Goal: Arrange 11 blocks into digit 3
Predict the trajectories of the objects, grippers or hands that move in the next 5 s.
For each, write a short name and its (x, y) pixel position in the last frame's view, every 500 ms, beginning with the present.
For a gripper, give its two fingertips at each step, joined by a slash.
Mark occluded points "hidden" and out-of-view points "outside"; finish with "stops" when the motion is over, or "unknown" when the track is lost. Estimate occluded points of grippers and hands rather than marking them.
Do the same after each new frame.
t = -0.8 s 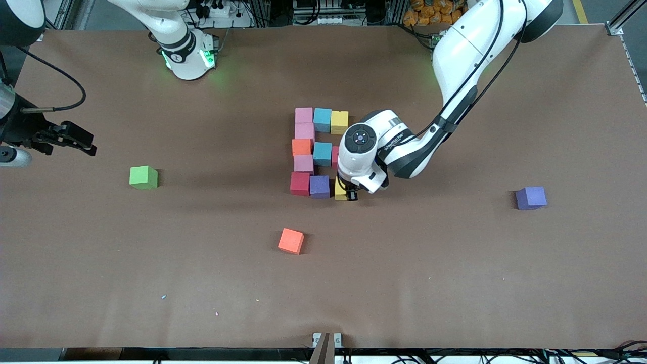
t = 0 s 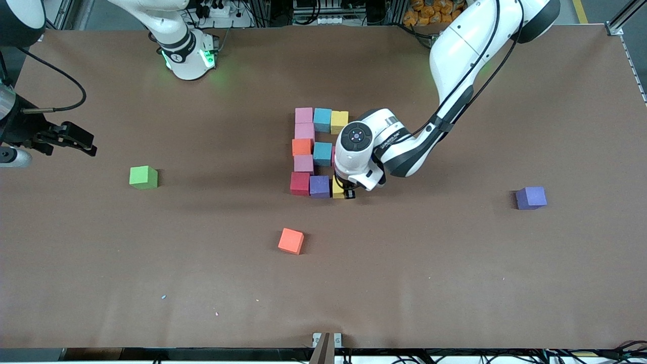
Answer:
robot's left gripper: (346, 193)/(344, 179) (344, 194)/(342, 180) (342, 194)/(340, 180) (344, 201)/(340, 176) (336, 199)/(332, 173) (339, 191)/(338, 163) (370, 195)/(378, 167) (437, 199)/(456, 171) (486, 196)/(512, 172) (504, 185)/(537, 167) (539, 167)/(576, 152)

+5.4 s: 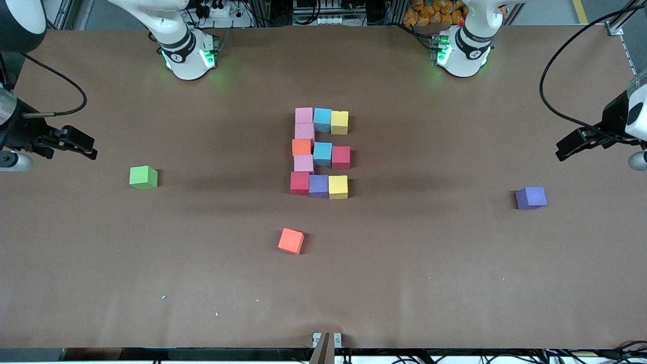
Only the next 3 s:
robot's left gripper: (560, 158)/(600, 146) (556, 150)/(599, 141) (540, 133)/(581, 127) (537, 130)/(576, 123) stops

